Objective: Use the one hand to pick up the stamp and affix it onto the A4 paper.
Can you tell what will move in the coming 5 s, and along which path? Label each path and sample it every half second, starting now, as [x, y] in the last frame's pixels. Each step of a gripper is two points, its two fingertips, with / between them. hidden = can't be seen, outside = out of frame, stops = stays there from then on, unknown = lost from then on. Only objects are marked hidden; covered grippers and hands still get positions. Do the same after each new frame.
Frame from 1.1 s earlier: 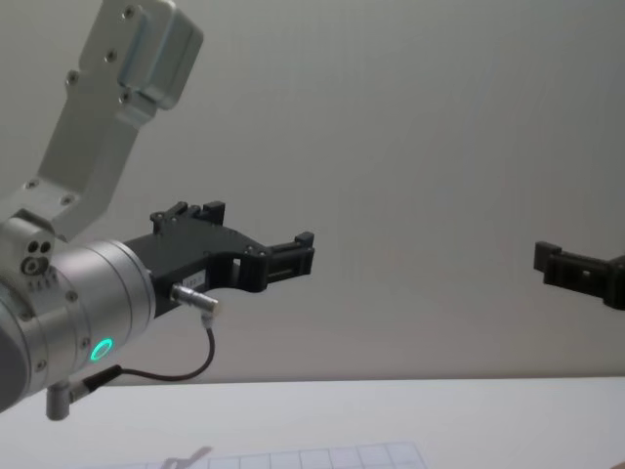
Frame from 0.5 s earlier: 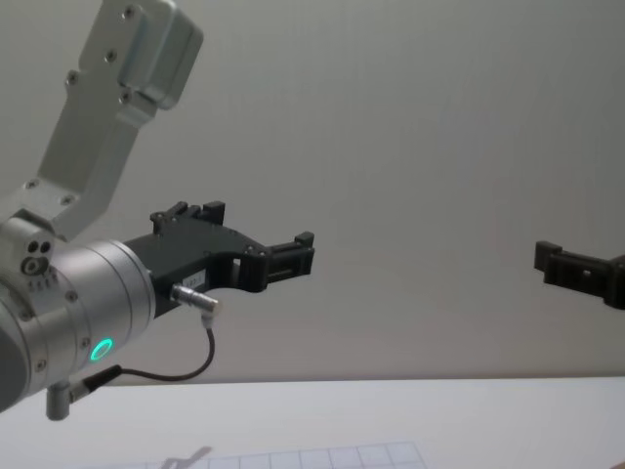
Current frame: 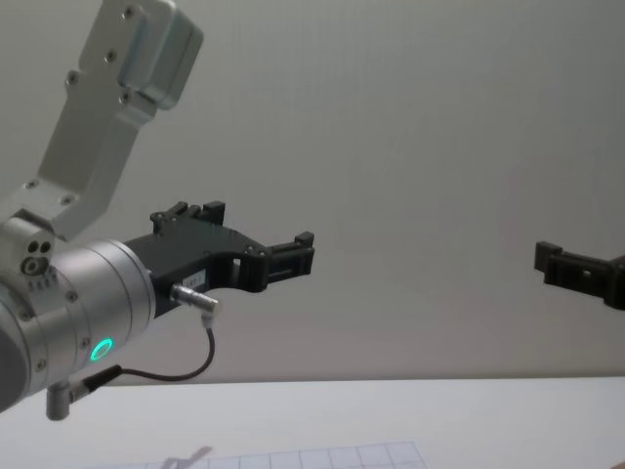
wooden stamp: [621, 466] [621, 466] [621, 466] [621, 466] [621, 466] [621, 466] [618, 463] [610, 457] [509, 394] [422, 442] hidden
right gripper: [542, 256]/[623, 234] [554, 264]/[623, 244] [600, 296]/[623, 283] outside outside outside outside [601, 460]/[623, 450] [498, 395]/[526, 382] [411, 447]/[439, 431] outside

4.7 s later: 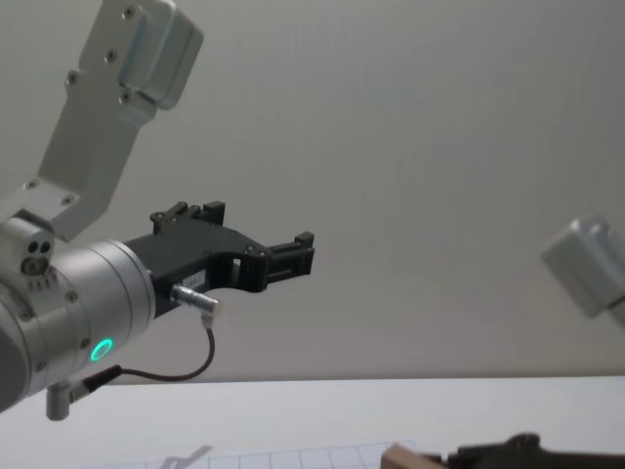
wooden stamp: [413, 466] hidden hidden [416, 371] hidden hidden hidden hidden hidden hidden hidden
grid paper sheet: [298, 460] [296, 460] [285, 461] stops
right gripper: [408, 467]/[434, 465] outside outside [405, 372]/[435, 361] outside outside outside outside outside outside outside

